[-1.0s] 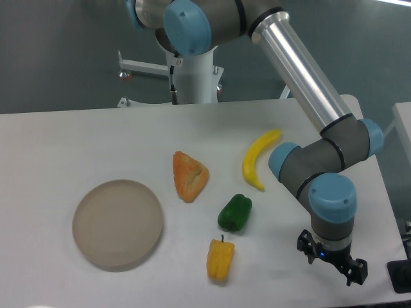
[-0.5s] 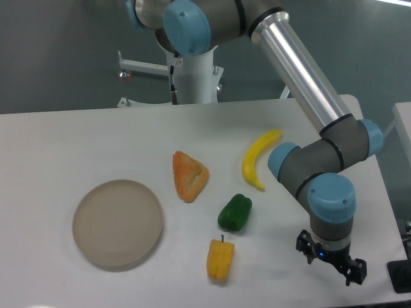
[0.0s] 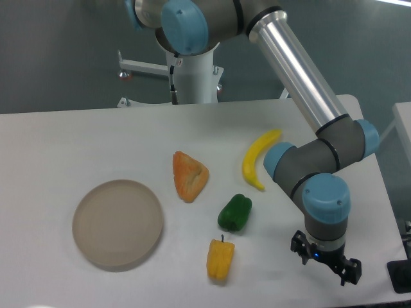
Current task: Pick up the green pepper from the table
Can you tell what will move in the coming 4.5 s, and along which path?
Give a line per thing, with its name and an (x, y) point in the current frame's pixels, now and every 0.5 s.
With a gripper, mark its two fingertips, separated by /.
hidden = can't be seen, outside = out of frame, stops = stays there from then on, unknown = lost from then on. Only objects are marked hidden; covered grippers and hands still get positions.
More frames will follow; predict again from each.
green pepper: (235, 213) (235, 213) (235, 213) (235, 213) (235, 213) (235, 213) (235, 213) (237, 215) (253, 209) (280, 192)
gripper: (343, 281)/(308, 262) (329, 266)/(292, 250) (316, 229)/(279, 216) (282, 216)/(248, 204) (266, 215)/(234, 201) (262, 212)/(230, 199) (254, 216)/(223, 202) (244, 213)/(235, 210) (261, 212)/(252, 208) (293, 189)/(284, 184)

